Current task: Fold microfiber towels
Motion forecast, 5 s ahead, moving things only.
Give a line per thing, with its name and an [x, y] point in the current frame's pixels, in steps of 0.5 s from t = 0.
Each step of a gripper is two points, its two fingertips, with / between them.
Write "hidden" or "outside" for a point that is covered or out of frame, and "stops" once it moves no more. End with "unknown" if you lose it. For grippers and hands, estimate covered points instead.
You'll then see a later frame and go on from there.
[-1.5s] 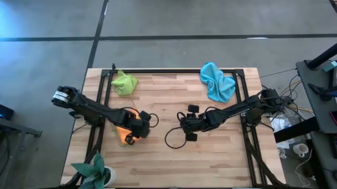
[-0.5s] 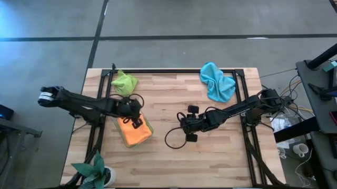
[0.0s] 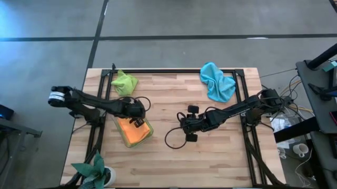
blue microfiber towel: [217, 83] [217, 83] [217, 83] [217, 83] [217, 83] [217, 83] [217, 83] [208, 89] [204, 95] [200, 101] [197, 103]
orange microfiber towel: [133, 127] [134, 127] [136, 126] [137, 126] [137, 126] [137, 126] [137, 126] [137, 126] [128, 129] [123, 131] [123, 131]
olive green towel: [133, 129] [133, 128] [134, 128] [135, 128] [135, 128] [135, 128] [135, 128] [135, 128] [127, 130] [123, 132] [123, 132]
robot's left gripper: [137, 110]/[139, 112] [138, 109]/[139, 112] [148, 126]/[149, 129] [146, 123]/[147, 127] [148, 103]/[150, 107] [149, 105]/[150, 108] [150, 106]/[152, 109] [161, 113]/[162, 116] [141, 123]/[142, 126] [169, 113]/[170, 118] [182, 105]/[185, 113]
robot's right gripper: [184, 125]/[184, 121] [189, 109]/[190, 104] [188, 109]/[190, 103] [196, 104]/[197, 98] [206, 96]/[210, 92] [209, 93]/[213, 91] [207, 89]/[207, 89] [200, 99]/[200, 99] [199, 107]/[199, 107] [194, 107]/[194, 107] [191, 102]/[191, 102]

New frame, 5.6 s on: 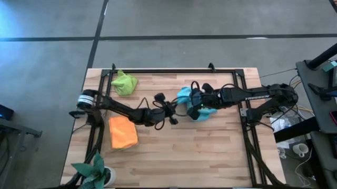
blue microfiber towel: [196, 103] [181, 105] [177, 102] [176, 99] [178, 96] [182, 96] [183, 97] [179, 102] [179, 102] [179, 105] [182, 116]
robot's left gripper: [178, 101]/[179, 101] [163, 88]/[163, 88] [161, 91]/[161, 91] [160, 100]/[160, 100] [167, 93]/[167, 93] [165, 94]/[165, 94] [165, 104]/[165, 104] [164, 106]/[164, 106] [164, 106]/[164, 106] [162, 106]/[162, 106] [160, 108]/[160, 108]
robot's right gripper: [190, 101]/[190, 101] [188, 127]/[189, 121] [178, 124]/[180, 120] [190, 103]/[193, 99] [175, 123]/[176, 117] [171, 107]/[175, 103] [202, 90]/[206, 86] [197, 108]/[199, 104] [199, 117]/[199, 113] [200, 112]/[200, 112] [204, 118]/[204, 118]

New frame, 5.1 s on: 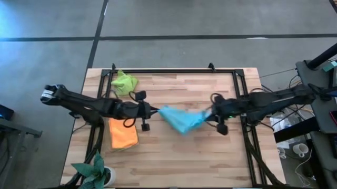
robot's left gripper: [160, 110]/[160, 110] [149, 103]/[149, 103] [158, 96]/[158, 96] [158, 87]/[158, 87] [153, 106]/[153, 106] [151, 112]/[151, 112] [153, 103]/[153, 103] [154, 114]/[154, 114] [154, 123]/[154, 123] [155, 128]/[155, 128] [155, 129]/[155, 129]
robot's right gripper: [206, 120]/[206, 120] [223, 107]/[223, 107] [216, 100]/[216, 100] [215, 85]/[215, 85] [217, 100]/[217, 100] [220, 100]/[220, 100] [215, 99]/[215, 99] [216, 111]/[216, 111] [219, 122]/[219, 122] [218, 126]/[218, 126] [218, 126]/[218, 126]

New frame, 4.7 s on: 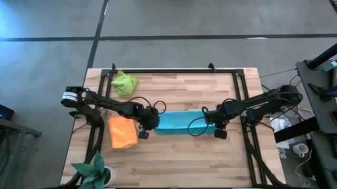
blue microfiber towel: [185, 122] [185, 123] [185, 124] [186, 125] [189, 128] [189, 129] [190, 130] [190, 131] [187, 134] [187, 134] [186, 127]
robot's left gripper: [155, 128]/[155, 128] [155, 130]/[155, 130] [155, 132]/[155, 132] [161, 126]/[159, 131] [165, 124]/[165, 129] stops
robot's right gripper: [218, 126]/[218, 126] [218, 128]/[218, 126] [209, 129]/[210, 124] [201, 132]/[202, 128] [202, 136]/[202, 131] [206, 144]/[206, 139] [209, 138]/[209, 135] [208, 144]/[209, 141] [205, 156]/[205, 153] [209, 145]/[209, 142] [219, 118]/[220, 115]

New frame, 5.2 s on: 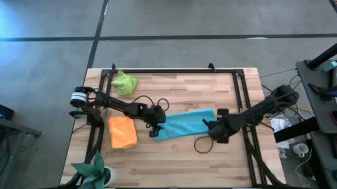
blue microfiber towel: [185, 124] [185, 124] [185, 124] [186, 125] [188, 127] [188, 128] [188, 128] [187, 128] [184, 129] [180, 129] [179, 130]
robot's left gripper: [164, 123]/[164, 128] [164, 123]/[163, 128] [163, 123]/[163, 128] [164, 122]/[164, 127] [164, 122]/[164, 127] [164, 123]/[164, 128] [172, 133]/[171, 139] [171, 138]/[170, 143] [167, 141]/[165, 146] [162, 141]/[160, 146] [169, 124]/[169, 130]
robot's right gripper: [218, 126]/[218, 123] [218, 130]/[217, 127] [218, 128]/[217, 126] [218, 131]/[218, 131] [217, 130]/[217, 130] [223, 137]/[223, 137] [224, 134]/[224, 132] [215, 122]/[215, 119] [213, 118]/[213, 116] [212, 116]/[212, 114] [200, 128]/[200, 126]

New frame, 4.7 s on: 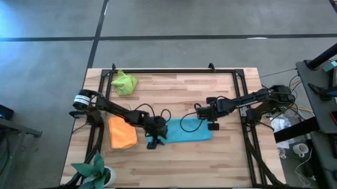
blue microfiber towel: [179, 130] [179, 131] [185, 130] [185, 130] [183, 133] [183, 135] [192, 134] [199, 133] [199, 133] [198, 133] [196, 128]
robot's left gripper: [166, 139]/[164, 144] [167, 123]/[167, 128] [175, 133]/[174, 138] [183, 120]/[183, 125] [183, 123]/[182, 129] [188, 114]/[189, 119] [187, 117]/[187, 122] [183, 110]/[184, 115] [167, 107]/[168, 112] [166, 107]/[168, 111] [169, 105]/[172, 111]
robot's right gripper: [209, 116]/[209, 114] [203, 132]/[203, 130] [199, 102]/[199, 100] [203, 124]/[203, 122] [208, 126]/[208, 124] [201, 127]/[201, 125] [206, 111]/[206, 109] [198, 107]/[199, 103] [195, 107]/[195, 100] [194, 106]/[193, 102] [191, 99]/[191, 99]

